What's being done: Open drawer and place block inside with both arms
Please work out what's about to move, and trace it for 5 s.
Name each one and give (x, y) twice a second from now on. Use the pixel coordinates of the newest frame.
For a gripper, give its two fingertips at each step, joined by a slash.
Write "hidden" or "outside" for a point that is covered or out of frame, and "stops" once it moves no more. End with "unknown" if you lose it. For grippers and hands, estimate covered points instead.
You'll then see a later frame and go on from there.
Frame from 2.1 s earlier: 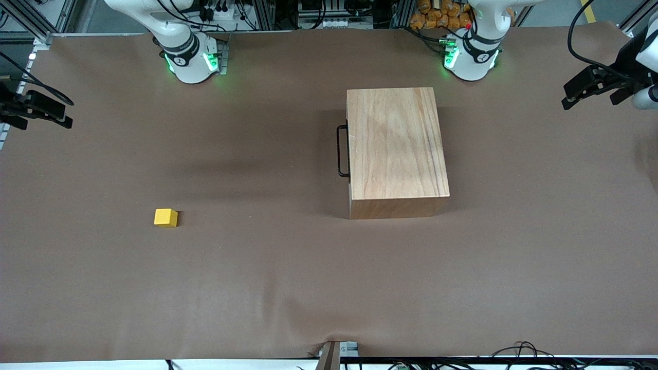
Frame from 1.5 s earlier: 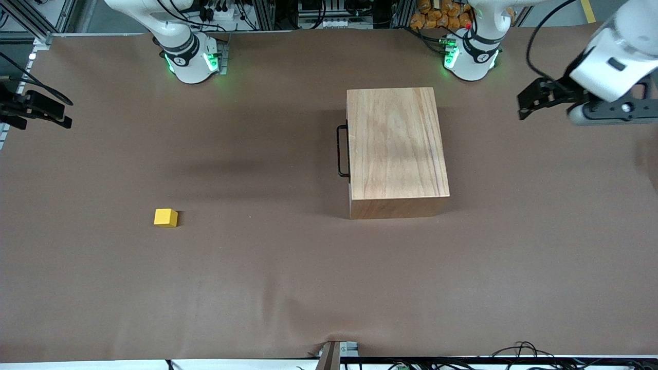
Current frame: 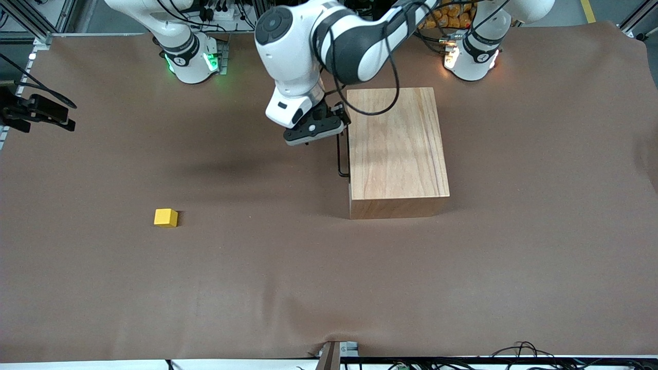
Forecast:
wooden drawer with black handle: (388, 152) (388, 152) (388, 152) (388, 152) (387, 152) (385, 152) (382, 152) (373, 152) (363, 152) (355, 152) (349, 152)
robot's left gripper: (307, 142)/(339, 133) (307, 149)/(337, 140) (305, 147)/(332, 139) (311, 145)/(337, 136) (316, 148)/(340, 139) (315, 153)/(339, 145) (307, 159)/(333, 151) (296, 162)/(322, 155) (286, 164)/(313, 157) (275, 164)/(303, 159) (271, 163)/(299, 158)
robot's right gripper: (31, 128)/(72, 127) (30, 128)/(72, 127) (30, 128)/(72, 127) (30, 128)/(72, 127) (31, 128)/(72, 127) (32, 129)/(73, 128) (33, 129)/(75, 128) (34, 131)/(75, 129) (37, 137)/(77, 136) (32, 141)/(71, 142) (33, 154)/(71, 155)

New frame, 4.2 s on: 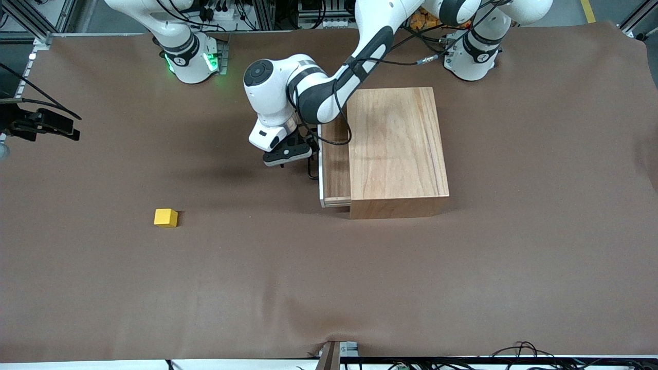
yellow block: (166, 218) (166, 218) (166, 218) (166, 218) (166, 218) (166, 218) (166, 218) (167, 217) (159, 214) (135, 198) (182, 174)
wooden drawer with black handle: (360, 152) (353, 152) (347, 152) (341, 152) (336, 152) stops
robot's left gripper: (282, 164)/(310, 158) (273, 164)/(301, 159) (270, 163)/(298, 157) (263, 161)/(291, 156) (253, 160)/(282, 154) (249, 154)/(281, 146) (335, 132)/(373, 116) (450, 147)/(492, 132) (569, 141)/(618, 134) (601, 139)/(651, 134) (584, 130)/(630, 129)
robot's right gripper: (37, 137)/(77, 136) (28, 143)/(66, 145) (49, 164)/(85, 164) (96, 199)/(129, 198) (125, 227)/(154, 226) (143, 225)/(171, 224) (152, 222)/(177, 220) (159, 218)/(175, 217) (153, 217)/(168, 215) (120, 200)/(138, 196) (169, 178)/(189, 176)

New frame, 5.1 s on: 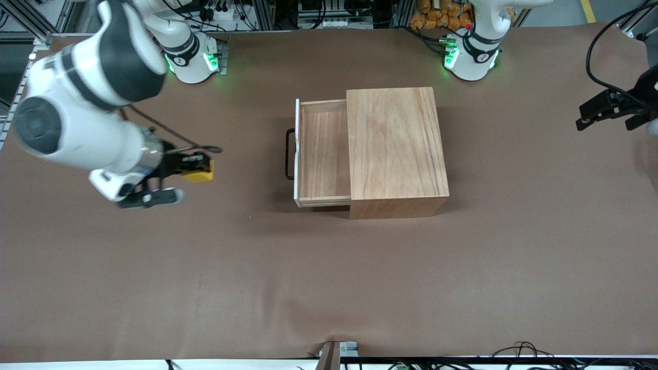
yellow block: (197, 170) (237, 157) (299, 149) (314, 150) (329, 151) stops
robot's left gripper: (580, 127)/(626, 126) (556, 115)/(601, 112) (567, 111)/(611, 108) (571, 110)/(616, 106) (570, 109)/(615, 106) (571, 106)/(616, 103) stops
robot's right gripper: (187, 171)/(207, 169) (230, 157)/(251, 153) (288, 145)/(308, 141) (307, 149)/(325, 146) (318, 147)/(336, 145) (304, 149)/(334, 147) (240, 162)/(274, 165) (145, 170)/(181, 174) (88, 154)/(125, 156) (58, 128)/(99, 129) (41, 130)/(83, 130)

